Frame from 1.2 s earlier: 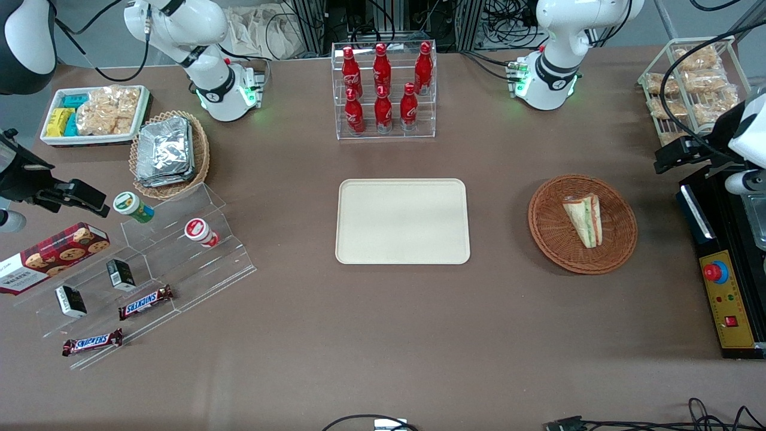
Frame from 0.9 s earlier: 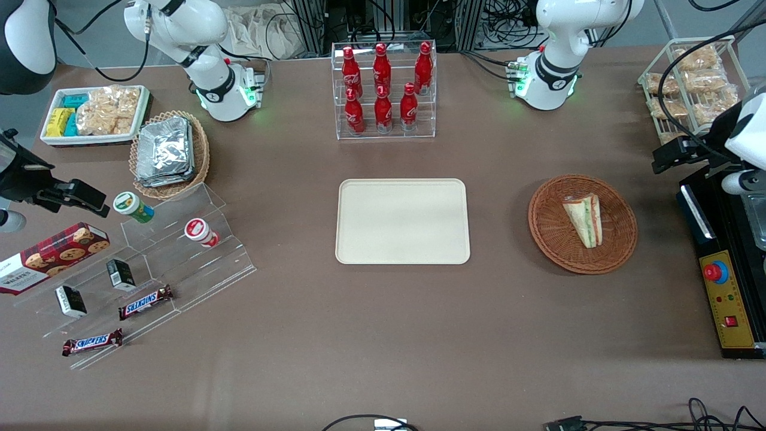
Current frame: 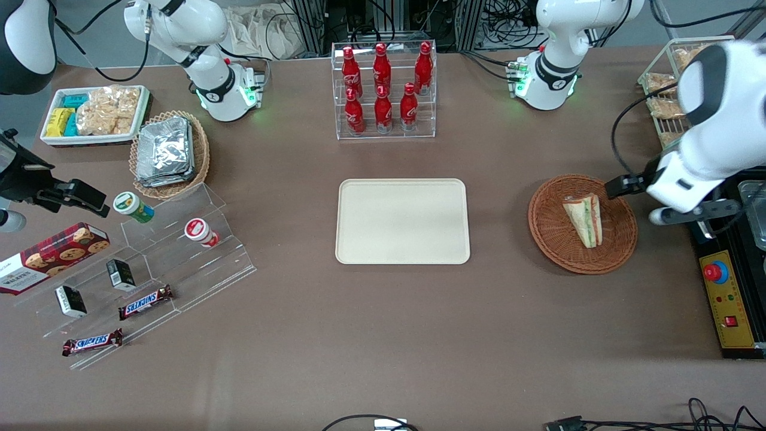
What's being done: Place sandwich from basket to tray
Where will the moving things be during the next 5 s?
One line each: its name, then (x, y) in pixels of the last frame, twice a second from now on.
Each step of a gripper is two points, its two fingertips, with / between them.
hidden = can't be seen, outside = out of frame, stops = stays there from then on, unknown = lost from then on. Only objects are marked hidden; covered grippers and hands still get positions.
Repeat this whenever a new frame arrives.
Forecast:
wrapped triangular sandwich: (584, 219) (584, 219) (584, 219) (585, 219) (589, 218) (627, 208) (650, 200) (597, 210) (518, 232) hidden hidden
gripper: (611, 195)/(652, 189) (577, 204)/(612, 199) (566, 206)/(598, 201) (569, 208)/(598, 204) (585, 208)/(596, 206) (606, 206)/(612, 205) (669, 178)/(677, 177) (598, 189)/(606, 189) (475, 207)/(482, 207) (442, 216)/(447, 218) (444, 211)/(449, 212)

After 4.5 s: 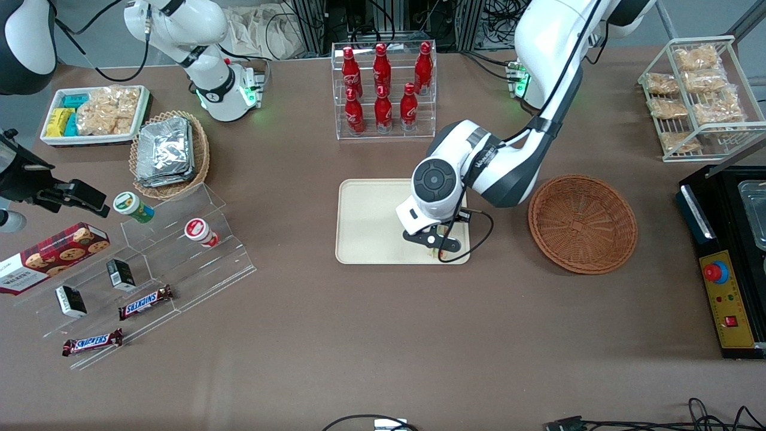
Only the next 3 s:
gripper: (442, 216)/(447, 218) (444, 211)/(449, 212) (444, 210)/(453, 211) (439, 210)/(472, 212) (494, 210)/(536, 209) (605, 215)/(655, 213) (650, 211)/(700, 204)

